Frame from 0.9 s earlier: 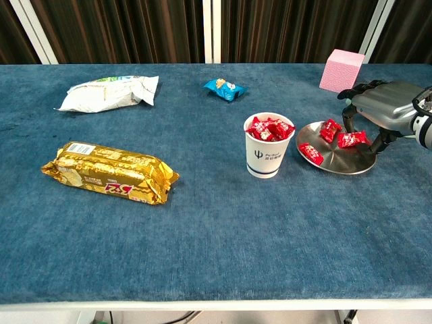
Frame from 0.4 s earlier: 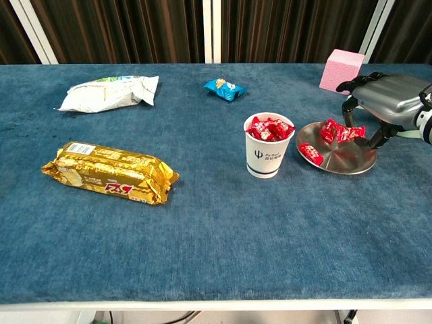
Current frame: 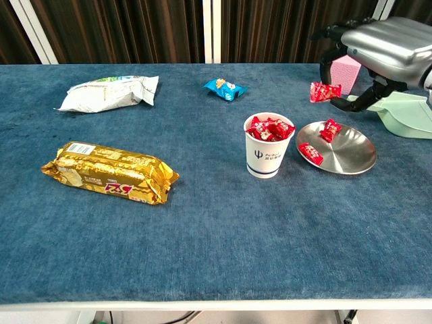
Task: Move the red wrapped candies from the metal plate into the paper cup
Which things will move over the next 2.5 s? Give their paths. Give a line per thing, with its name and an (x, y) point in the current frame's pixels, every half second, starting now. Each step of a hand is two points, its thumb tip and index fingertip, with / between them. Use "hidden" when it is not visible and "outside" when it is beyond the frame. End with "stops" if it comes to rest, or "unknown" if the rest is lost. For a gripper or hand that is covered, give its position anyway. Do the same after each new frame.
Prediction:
red wrapped candy: (325, 92) (278, 97) (267, 109) (266, 115) (266, 118) (267, 119)
five-fingered robot hand: (333, 101)/(326, 84) (287, 105)/(279, 88) (275, 117)/(267, 101) (276, 123)/(265, 106) (284, 121)/(264, 97) (308, 102)/(276, 47)

